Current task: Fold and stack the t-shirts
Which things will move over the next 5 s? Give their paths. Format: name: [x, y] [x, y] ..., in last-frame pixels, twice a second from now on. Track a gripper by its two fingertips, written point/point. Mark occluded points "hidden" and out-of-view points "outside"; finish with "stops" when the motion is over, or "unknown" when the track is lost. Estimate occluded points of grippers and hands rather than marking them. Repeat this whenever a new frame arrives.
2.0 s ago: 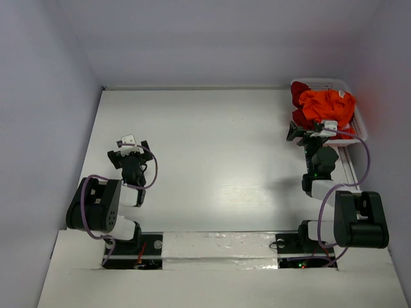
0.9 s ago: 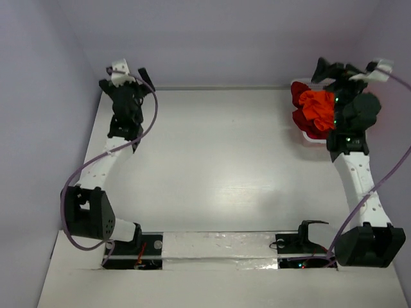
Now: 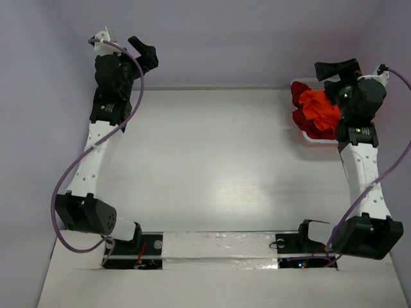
robot's left gripper: [130, 58]/[154, 47] [128, 49]/[154, 45] [133, 45]/[159, 41] [133, 40]/[158, 36] [136, 39]/[161, 31] [137, 52]/[162, 43] [134, 53]/[159, 44] [131, 52]/[157, 44] [132, 54]/[158, 46] stops
robot's right gripper: [318, 63]/[326, 80] [310, 76]/[298, 91] outside [339, 52]/[360, 67] [341, 66]/[360, 81] [310, 83]/[325, 96] [306, 100]/[321, 112] [307, 90]/[322, 101] [308, 87]/[323, 98] [307, 95]/[320, 105] [314, 105]/[315, 106]

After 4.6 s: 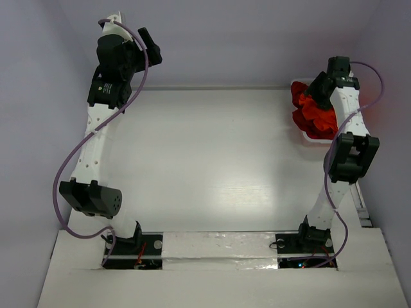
orange t-shirt: [327, 110] [327, 110] [324, 107] [305, 104] [267, 146] [265, 155] [264, 155] [261, 154] [248, 169] [229, 188] [209, 207]
robot's left gripper: [132, 55]/[158, 47] [132, 55]/[158, 47] [133, 55]/[158, 47] [149, 72]/[171, 64] [155, 90]/[177, 83] [173, 115]/[194, 111] [171, 119]/[191, 116] [177, 145]/[195, 143] [178, 137]/[195, 136] [129, 106]/[152, 94] [94, 108]/[115, 88]
robot's right gripper: [308, 97]/[320, 107] [315, 105]/[315, 105] [318, 105]/[318, 105] [276, 78]/[276, 78] [292, 100]/[292, 100] [298, 98]/[298, 98] [273, 86]/[273, 86] [276, 81]/[276, 81] [224, 132]/[224, 132] [180, 151]/[180, 151] [149, 208]/[149, 208]

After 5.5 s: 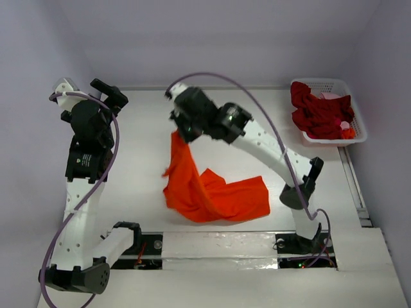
orange t-shirt: [210, 190] [226, 167] [228, 164] [234, 159] [236, 157] [236, 156] [236, 156] [236, 155] [237, 153] stops
robot's left gripper: [94, 107]/[115, 87] [104, 108]/[124, 89] [122, 116]/[142, 101] [155, 146]/[175, 136] [181, 199]/[196, 187] [203, 216]/[215, 204] [218, 202]/[233, 195] [221, 196]/[234, 192] [221, 210]/[234, 205] [229, 204]/[241, 200] [219, 194]/[237, 192]
robot's right gripper: [178, 135]/[178, 135] [220, 100]/[220, 100] [242, 97]/[242, 97] [258, 94]/[258, 94] [262, 91]/[262, 91] [261, 89]/[261, 89] [260, 88]/[260, 88] [261, 88]/[261, 88] [263, 86]/[263, 86] stops

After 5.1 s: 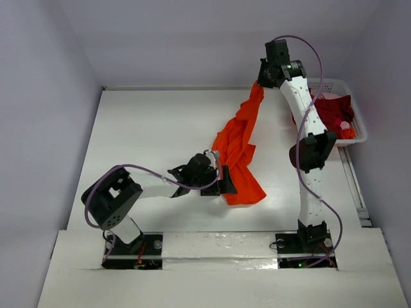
orange t-shirt: [238, 151] [238, 151] [238, 151] [238, 151] [238, 151] [238, 151] [239, 149] [240, 143] [237, 140] [232, 137] [229, 139]
robot's left gripper: [219, 193]/[237, 192] [226, 197]/[240, 196] [223, 201]/[233, 201] [224, 200]/[234, 200] [225, 199]/[229, 199] [223, 199]/[224, 199] [224, 188]/[225, 188] [218, 158]/[219, 157] [193, 153]/[195, 153] [173, 140]/[174, 139] [156, 125]/[157, 124]
robot's right gripper: [262, 84]/[262, 84] [264, 83]/[264, 83] [263, 83]/[263, 83] [264, 83]/[264, 83] [264, 83]/[264, 83] [264, 83]/[264, 83] [264, 83]/[264, 83] [279, 82]/[279, 82] [293, 79]/[293, 79] [305, 74]/[305, 74] [320, 84]/[320, 84]

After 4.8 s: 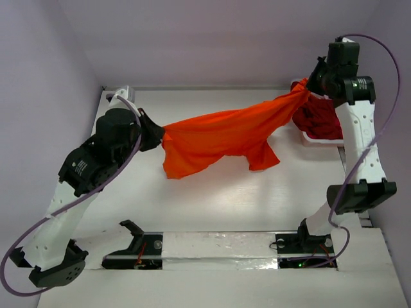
orange t-shirt: [229, 135] [228, 145] [226, 160] [225, 180] [225, 172] [234, 121] [227, 113] [227, 157] [228, 179] [228, 144] [223, 118]
robot's left gripper: [162, 129]/[164, 129] [148, 128]/[150, 128] [125, 137]/[126, 136] [108, 149]/[109, 149] [121, 128]/[122, 127] [151, 83]/[153, 82] [131, 89]/[133, 88] [126, 132]/[128, 131] [123, 133]/[124, 132] [154, 99]/[156, 98] [149, 82]/[150, 81]
robot's right gripper: [311, 83]/[311, 83] [324, 94]/[324, 94] [326, 135]/[326, 135] [338, 151]/[338, 151] [330, 133]/[330, 133] [309, 68]/[309, 68] [309, 85]/[309, 85] [328, 143]/[328, 143] [334, 149]/[334, 149] [290, 95]/[290, 95] [277, 74]/[277, 74]

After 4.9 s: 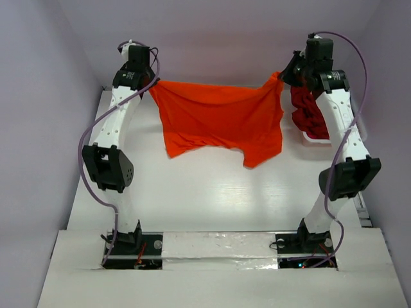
orange t-shirt: [223, 117] [222, 120] [220, 147] [221, 182] [240, 221] [253, 213] [253, 199] [251, 190] [248, 173] [244, 163] [243, 164]
robot's left gripper: [150, 82]/[151, 82] [150, 95]/[151, 94] [131, 133]/[133, 132] [107, 158]/[109, 157] [92, 180]/[93, 180] [117, 133]/[118, 132] [142, 155]/[150, 150] [168, 215]/[184, 199] [176, 213]/[191, 200] [187, 214]/[203, 203] [208, 197]/[222, 189]
robot's right gripper: [279, 76]/[279, 76] [276, 78]/[276, 78] [298, 127]/[298, 127] [324, 169]/[324, 169] [337, 195]/[337, 195] [305, 145]/[305, 145] [301, 120]/[301, 120] [286, 110]/[286, 110] [270, 84]/[270, 84] [258, 80]/[258, 80] [257, 79]/[257, 79]

